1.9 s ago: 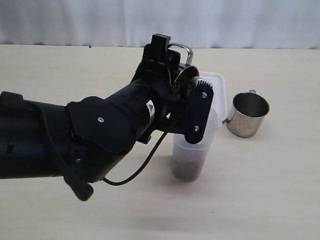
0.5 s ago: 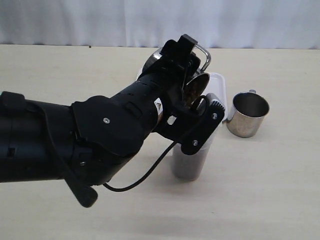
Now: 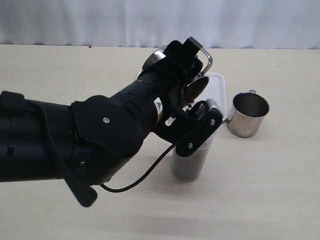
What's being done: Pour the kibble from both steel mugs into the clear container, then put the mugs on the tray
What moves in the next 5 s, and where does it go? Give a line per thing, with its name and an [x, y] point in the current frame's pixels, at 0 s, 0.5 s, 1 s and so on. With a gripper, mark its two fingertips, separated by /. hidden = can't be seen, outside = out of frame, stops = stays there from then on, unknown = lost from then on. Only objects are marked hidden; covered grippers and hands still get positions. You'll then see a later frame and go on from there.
steel mug: [177, 75] [184, 76] [191, 72] [193, 69] [194, 68] [196, 67] [198, 68] [163, 50] [137, 63] [146, 78] [151, 87]
robot's left gripper: [188, 75]/[172, 103] [194, 79]/[177, 106] [206, 69]/[187, 97] [210, 72]/[183, 93] [213, 72]/[181, 91] [213, 70]/[180, 90] [215, 73]/[183, 93] [160, 44]/[166, 79] [159, 76]/[173, 88] [159, 96]/[173, 105] [157, 94]/[174, 105]

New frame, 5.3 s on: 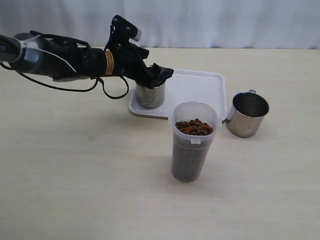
robot's left gripper: [159, 74]/[177, 86] [122, 55]/[124, 56] [4, 94]/[4, 94] outside outside outside outside outside outside outside outside
robot's right gripper: outside outside outside outside outside outside outside outside outside [312, 127]/[316, 127] [284, 127]/[319, 131]

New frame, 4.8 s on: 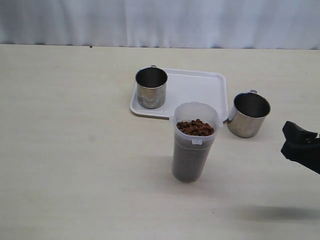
steel mug: [248, 114] [248, 114] [248, 114] [248, 114] [256, 112] [233, 83] [207, 85] [206, 94] stops
robot's right gripper: [298, 127]/outside [267, 125]/[301, 126] [249, 116]/[280, 113] [241, 112]/[270, 109] [252, 109]/[278, 109] [229, 80]/[254, 73] [202, 91]/[222, 79] [202, 95]/[225, 82] [255, 91]/[267, 87] [305, 110]/[308, 109] outside

